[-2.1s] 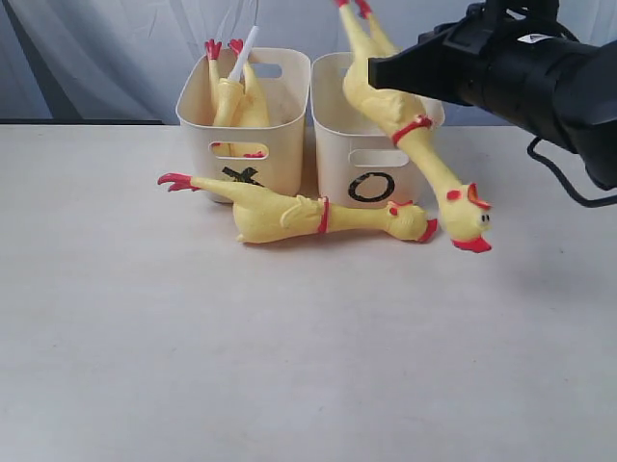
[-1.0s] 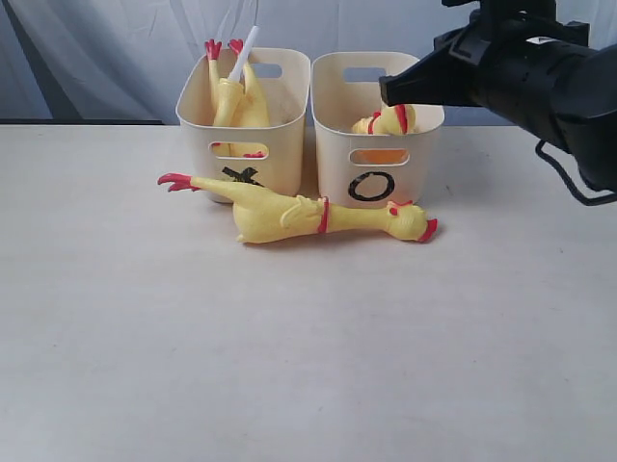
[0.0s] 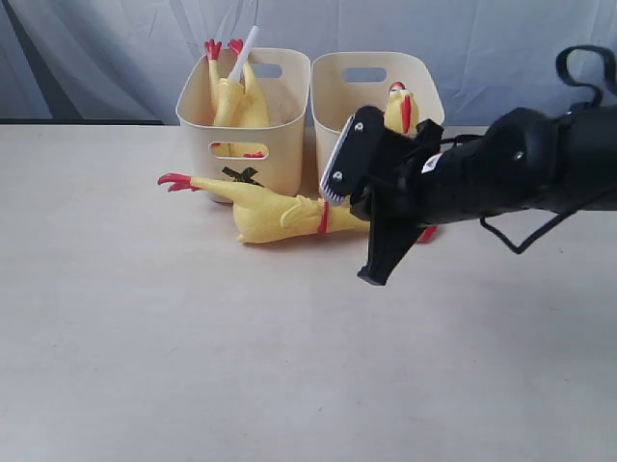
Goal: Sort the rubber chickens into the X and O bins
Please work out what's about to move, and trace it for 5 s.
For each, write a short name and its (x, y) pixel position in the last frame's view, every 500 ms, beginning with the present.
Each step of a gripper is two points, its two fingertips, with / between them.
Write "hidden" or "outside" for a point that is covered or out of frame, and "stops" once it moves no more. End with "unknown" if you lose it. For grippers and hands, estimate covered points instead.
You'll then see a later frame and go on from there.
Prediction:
large yellow rubber chicken: (295, 214) (295, 214) (295, 214) (295, 214) (295, 214) (295, 212) (294, 211) (293, 216) (289, 234) (290, 250) (291, 254)
robot's right gripper: (356, 212)/(356, 212) (352, 241)/(361, 209) (339, 230)/(350, 192) (342, 237)/(353, 201) (361, 233)/(374, 198) (362, 237)/(375, 203) (364, 230)/(371, 210) (360, 242)/(366, 225) (347, 247)/(355, 233) (356, 293)/(364, 281) (358, 302)/(369, 284)

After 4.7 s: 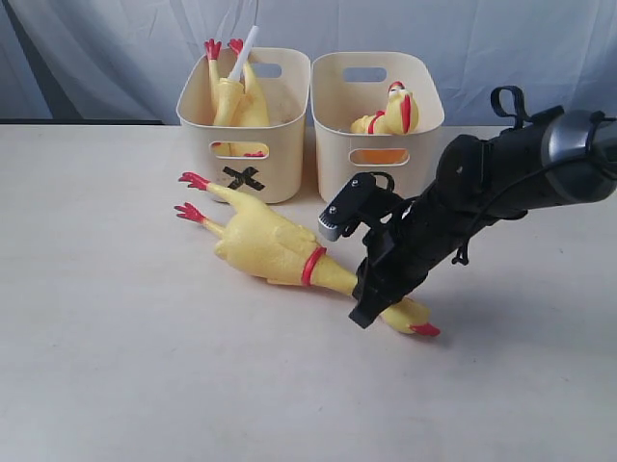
large yellow rubber chicken: (291, 254) (291, 254) (284, 233) (278, 182) (315, 49) (444, 10) (424, 21) (415, 48) (405, 61) (405, 56) (413, 53)
robot's right gripper: (357, 299)/(365, 286) (359, 306)/(371, 284) (361, 307)/(371, 290) (343, 260)/(356, 244) (378, 109)/(397, 90) (502, 11)/outside (520, 36)/(531, 10) (501, 54)/(508, 30) (495, 62)/(498, 39) (494, 47)/(499, 25) (505, 34)/(508, 10)

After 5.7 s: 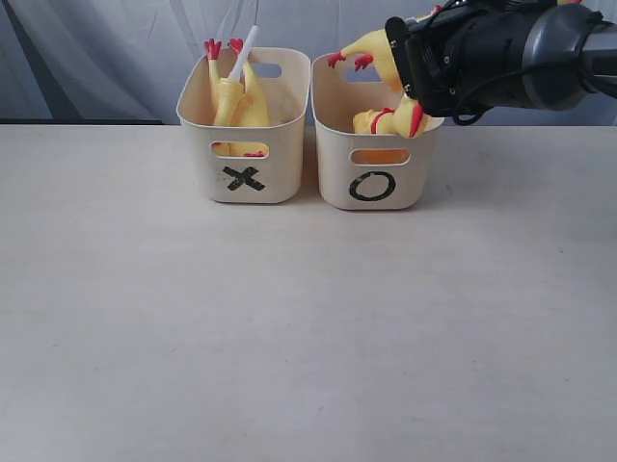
large yellow rubber chicken: (424, 50) (410, 57) (419, 65) (424, 69) stops
robot's right gripper: (516, 7)/outside (494, 9)/outside (482, 28)/outside (464, 17)/outside outside outside (530, 21)/(530, 21) (515, 183)/(515, 183) (505, 216)/(505, 216) (512, 214)/(512, 213) outside

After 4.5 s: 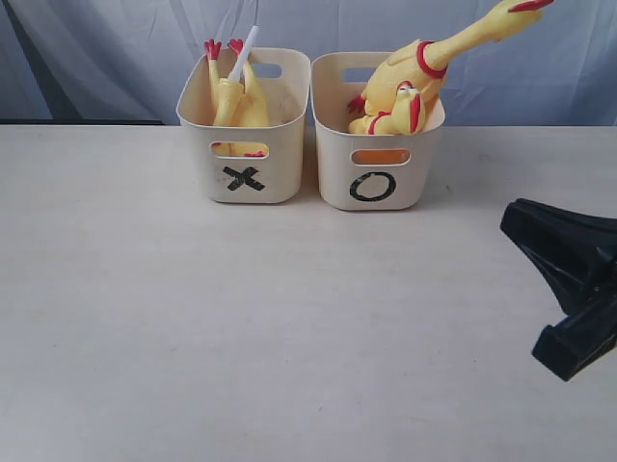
robot's right gripper: (512, 214)/(512, 213) outside outside outside outside outside outside outside outside stops

